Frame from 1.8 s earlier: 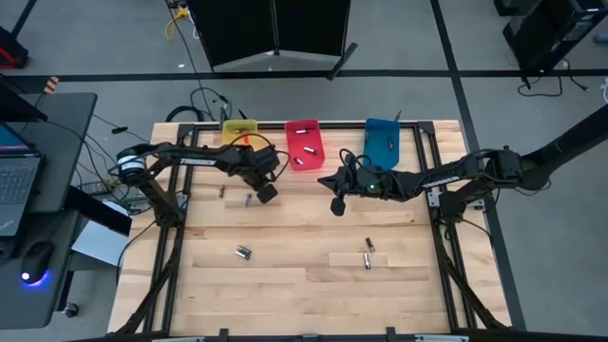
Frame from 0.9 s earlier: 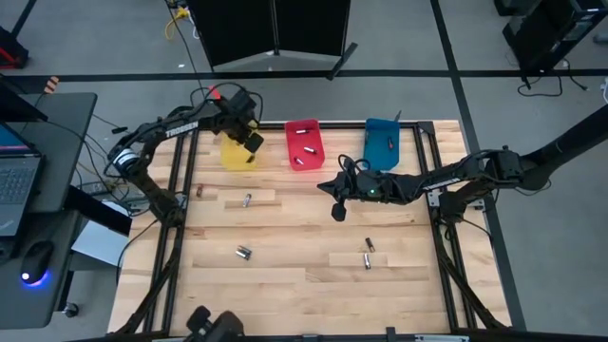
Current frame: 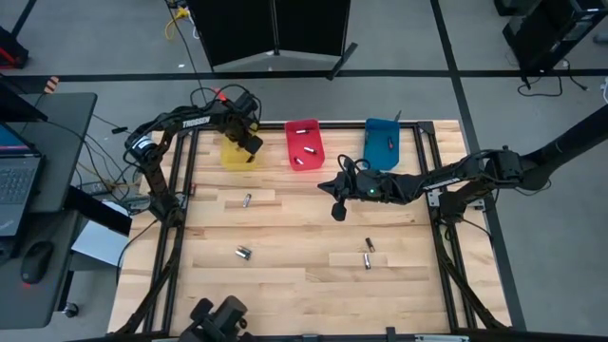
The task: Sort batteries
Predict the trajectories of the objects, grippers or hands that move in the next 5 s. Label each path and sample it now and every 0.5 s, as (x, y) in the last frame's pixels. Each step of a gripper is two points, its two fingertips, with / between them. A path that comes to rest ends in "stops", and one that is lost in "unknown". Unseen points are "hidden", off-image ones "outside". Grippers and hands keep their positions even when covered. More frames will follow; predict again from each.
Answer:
robot's left gripper: (241, 141)/(245, 143) (241, 139)/(247, 143) (241, 128)/(247, 132) (251, 152)/(253, 155) (222, 186)/(224, 187) (220, 191)/(229, 195) (224, 188)/(234, 192) (226, 189)/(233, 193) (228, 191)/(233, 194) (228, 195)/(230, 196) (255, 189)/(256, 190)

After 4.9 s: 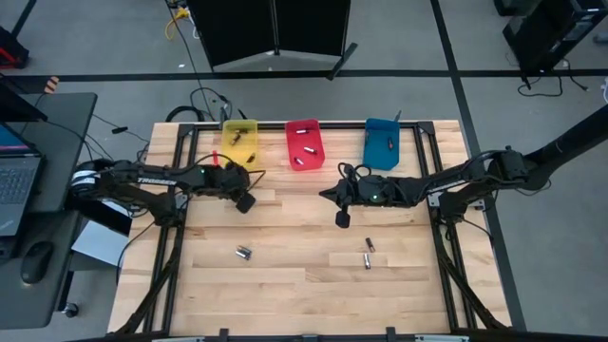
black and red battery: hidden hidden (301, 188) (311, 189) (313, 189) (316, 188) (314, 188) (332, 168) hidden hidden hidden
robot's left gripper: (242, 190)/(244, 191) (290, 188)/(291, 190) (303, 188)/(302, 191) (312, 188)/(312, 191) (313, 189)/(313, 192) (316, 189)/(316, 192) (317, 187)/(316, 193) (316, 179)/(317, 189) (312, 181)/(312, 190) stops
robot's right gripper: (320, 195)/(320, 194) (321, 197)/(321, 196) (312, 189)/(313, 181) (312, 190)/(313, 181) (313, 190)/(313, 182) (313, 189)/(313, 182) (313, 188)/(313, 184) (339, 157)/(340, 154) (372, 139)/(375, 137) (378, 147)/(381, 147) (375, 145)/(380, 144)

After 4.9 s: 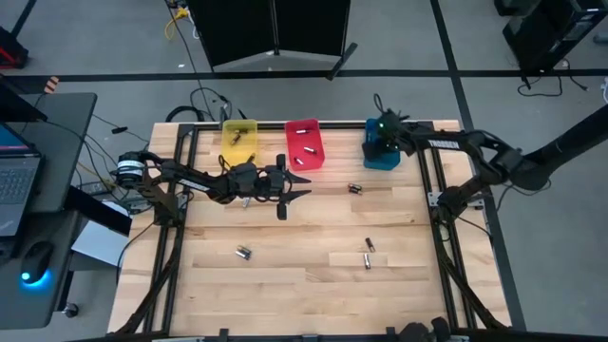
robot's left gripper: (311, 182)/(311, 190) (311, 183)/(311, 191) (306, 191)/(306, 198) (276, 220)/(276, 221) (244, 256)/(243, 257) (239, 253)/(238, 259) (240, 251)/(239, 258) (240, 254)/(238, 261) (238, 257)/(238, 262) (254, 239)/(253, 242) (281, 178)/(282, 180)
robot's right gripper: (377, 146)/(380, 145) (373, 133)/(382, 129) (359, 153)/(360, 152) (338, 187)/(339, 186) (331, 198)/(331, 196) stops

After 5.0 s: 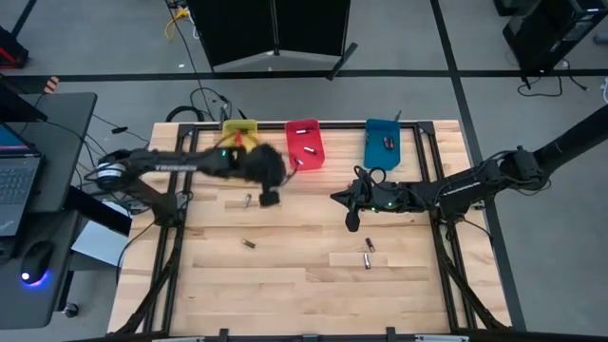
black and red battery: hidden hidden hidden hidden hidden (354, 186) (354, 186) (354, 186) hidden hidden (355, 173)
robot's left gripper: (281, 178)/(282, 180) (299, 148)/(299, 150) (298, 146)/(298, 148) (297, 145)/(297, 150) (303, 134)/(304, 139) (302, 151)/(302, 155) (293, 179)/(293, 183) (293, 182)/(293, 187) (293, 182)/(292, 187) stops
robot's right gripper: (331, 197)/(331, 196) (331, 198)/(331, 197) (331, 198)/(331, 197) (331, 198)/(331, 197) (335, 199)/(335, 197) (343, 206)/(343, 204) (357, 228)/(361, 222) (363, 201)/(367, 194) (359, 199)/(362, 192) (355, 199)/(358, 192) (353, 202)/(354, 199)

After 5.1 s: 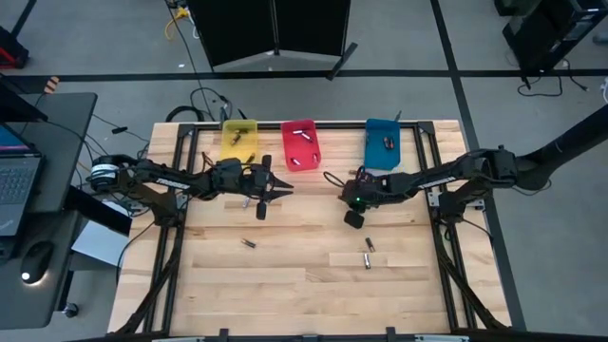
robot's left gripper: (294, 187)/(293, 192) (294, 190)/(293, 195) (312, 193)/(310, 205) (314, 200)/(312, 207) (313, 205)/(312, 209) (314, 205)/(311, 214) (317, 205)/(315, 213) (317, 207)/(316, 211) (316, 198)/(315, 202) (276, 161)/(276, 164) (241, 134)/(242, 136)
robot's right gripper: (348, 204)/(349, 201) (315, 203)/(316, 200) (314, 205)/(315, 202) (314, 207)/(315, 203) (314, 207)/(315, 203) (314, 207)/(315, 203) (314, 207)/(314, 203) (314, 208)/(315, 203) (315, 205)/(319, 190) (327, 194)/(331, 186) (327, 193)/(327, 192)

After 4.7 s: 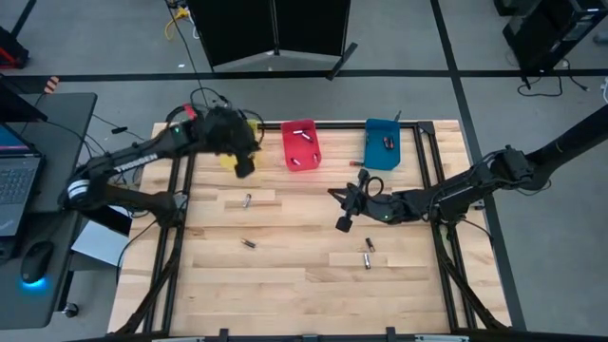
robot's left gripper: (258, 146)/(259, 148) (242, 134)/(244, 136) (244, 143)/(246, 144) (244, 141)/(248, 146) (247, 126)/(252, 133) (271, 149)/(274, 159) (281, 177)/(282, 188) stops
robot's right gripper: (328, 191)/(329, 190) (327, 190)/(327, 190) (327, 189)/(327, 188) (328, 191)/(328, 190) (327, 193)/(329, 189) (332, 204)/(335, 198) (347, 239)/(351, 234) (363, 262)/(369, 257) (364, 267)/(372, 262) (366, 264)/(371, 261) (358, 263)/(360, 260)

